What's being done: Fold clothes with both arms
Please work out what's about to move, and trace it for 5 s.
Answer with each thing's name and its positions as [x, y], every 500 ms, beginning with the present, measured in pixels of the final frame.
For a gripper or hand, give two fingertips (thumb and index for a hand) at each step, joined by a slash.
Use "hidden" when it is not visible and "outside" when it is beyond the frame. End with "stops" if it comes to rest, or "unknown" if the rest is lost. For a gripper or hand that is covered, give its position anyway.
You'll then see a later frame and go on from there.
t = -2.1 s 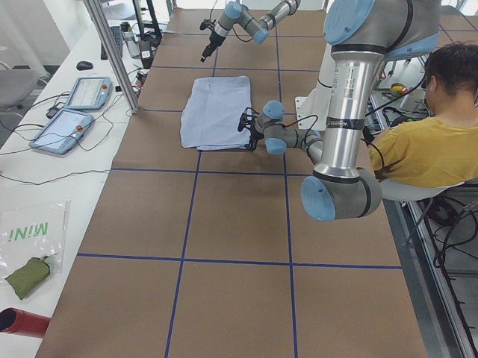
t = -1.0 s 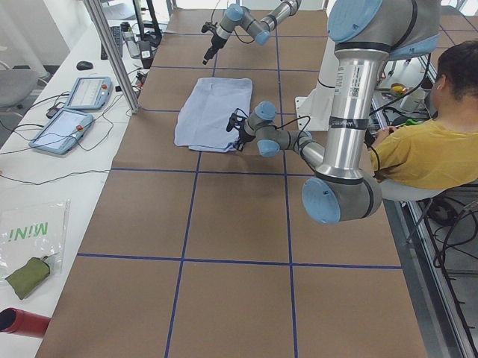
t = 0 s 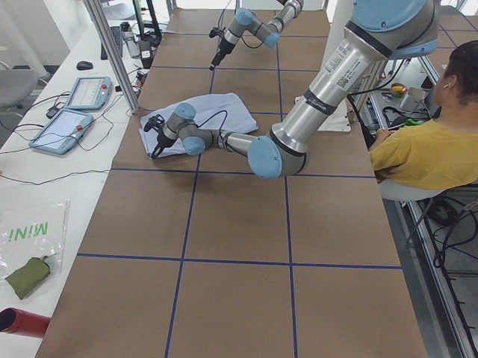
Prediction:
seated person's left hand: [388, 133]/[394, 130] [386, 133]/[388, 130] [383, 133]/[381, 130] [381, 133]/[374, 131] [384, 133]/[376, 129] stops
robot's left gripper: [153, 158]/[153, 158] [152, 158]/[156, 153] [158, 159]/[168, 147] [162, 160]/[171, 147] [163, 161]/[172, 147] [163, 161]/[172, 148] [163, 161]/[173, 148] [164, 162]/[173, 148] [165, 160]/[174, 146] [196, 146]/[202, 130] [233, 140]/[235, 124]
robot's right gripper: [212, 71]/[217, 67] [220, 79]/[225, 75] [228, 90]/[237, 86] [229, 104]/[239, 99] [228, 106]/[238, 101] [228, 106]/[238, 101] [227, 109]/[235, 105] [229, 109]/[231, 108] stops

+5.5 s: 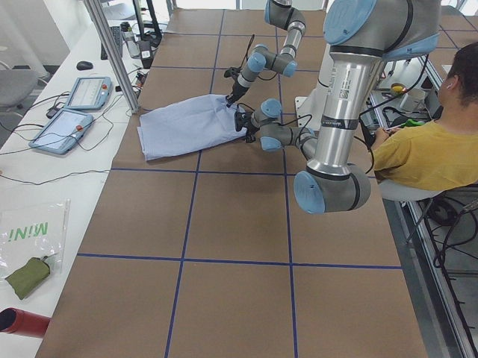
light blue shirt: [192, 127] [194, 125] [197, 123] [203, 120] [221, 115] [240, 109] [241, 109] [237, 112] [234, 113] stops
seated person's left hand: [386, 133]/[379, 128] [386, 133]/[379, 129] [386, 133]/[379, 129] [386, 133]/[381, 130] [387, 133]/[386, 129] [387, 133]/[392, 129] [387, 133]/[393, 129] [387, 133]/[391, 130] [386, 133]/[390, 130] [387, 133]/[386, 129] [387, 132]/[382, 128]
robot's left gripper: [244, 140]/[243, 126] [249, 136]/[247, 123] [248, 128]/[248, 127] [257, 110]/[257, 110] [279, 95]/[279, 94] [288, 86]/[288, 85] [279, 87]/[279, 86] [253, 88]/[253, 88] [232, 102]/[232, 102] [222, 117]/[222, 117] [216, 121]/[216, 116]
robot's right gripper: [228, 107]/[229, 107] [228, 107]/[229, 107] [229, 105]/[230, 105] [240, 96]/[240, 96] [269, 82]/[269, 81] [283, 71]/[283, 71] [269, 74]/[270, 73] [250, 76]/[250, 76] [234, 86]/[234, 86] [225, 95]/[225, 94] [214, 94]/[221, 89]

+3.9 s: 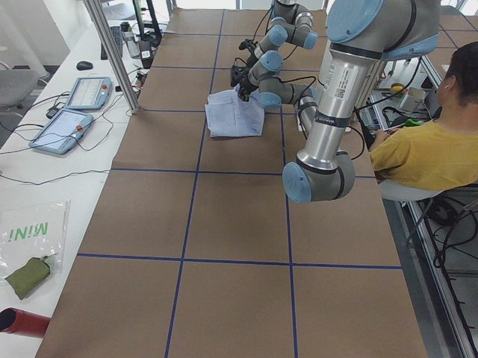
robot's left gripper: [237, 97]/[237, 96] [223, 115]/[223, 114] [219, 120]/[219, 118] [204, 124]/[209, 111] [198, 126]/[205, 112] stops
robot's right gripper: [237, 83]/[237, 83] [227, 93]/[228, 93] [216, 95]/[222, 91] [216, 95]/[224, 89] [234, 110]/[237, 100] [227, 111]/[229, 101] [203, 110]/[206, 100] [192, 104]/[196, 94] [214, 98]/[218, 89] [222, 99]/[226, 92] [209, 94]/[210, 94]

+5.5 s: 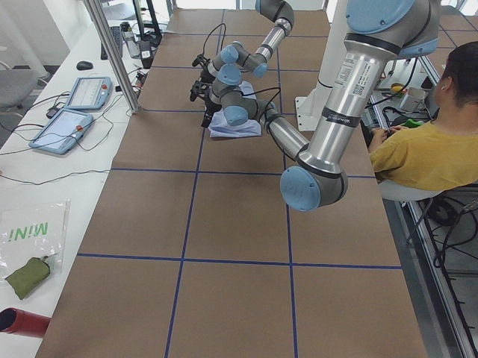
robot's left gripper: [203, 126]/[209, 111] [215, 125]/[219, 109] [214, 123]/[215, 114] [217, 123]/[217, 115] [216, 121]/[216, 115] [216, 122]/[216, 119] [212, 124]/[212, 124] [204, 132]/[204, 131] [207, 129]/[209, 115] [208, 132]/[215, 118] [184, 160]/[200, 148]
robot's right gripper: [193, 92]/[193, 92] [194, 85]/[199, 77] [199, 75]/[204, 66] [200, 74]/[204, 65] [200, 74]/[204, 66] [200, 74]/[204, 66] [200, 75]/[204, 66] [201, 76]/[205, 67] [203, 76]/[207, 67] [220, 67]/[224, 58] [219, 44]/[220, 34]

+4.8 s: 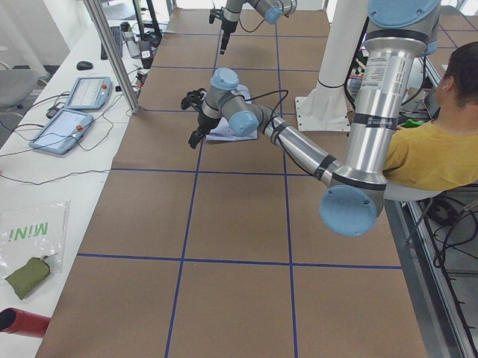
seated person's left hand: outside [389, 132]/[399, 128] [389, 132]/[399, 127] [388, 132]/[394, 127] [387, 133]/[386, 128] [387, 133]/[384, 128] [388, 133]/[394, 129] [388, 133]/[398, 129] [388, 133]/[396, 128] [388, 132]/[392, 126] [388, 132]/[390, 125]
robot's left gripper: [193, 147]/[206, 134] [181, 193]/[199, 178] [207, 244]/[218, 220] [230, 257]/[236, 231] [228, 253]/[234, 226] [227, 255]/[234, 228] stops
robot's right gripper: [222, 55]/[225, 46] [220, 18]/[217, 10] [238, 1]/outside [253, 4]/outside [254, 5]/outside [252, 4]/outside stops

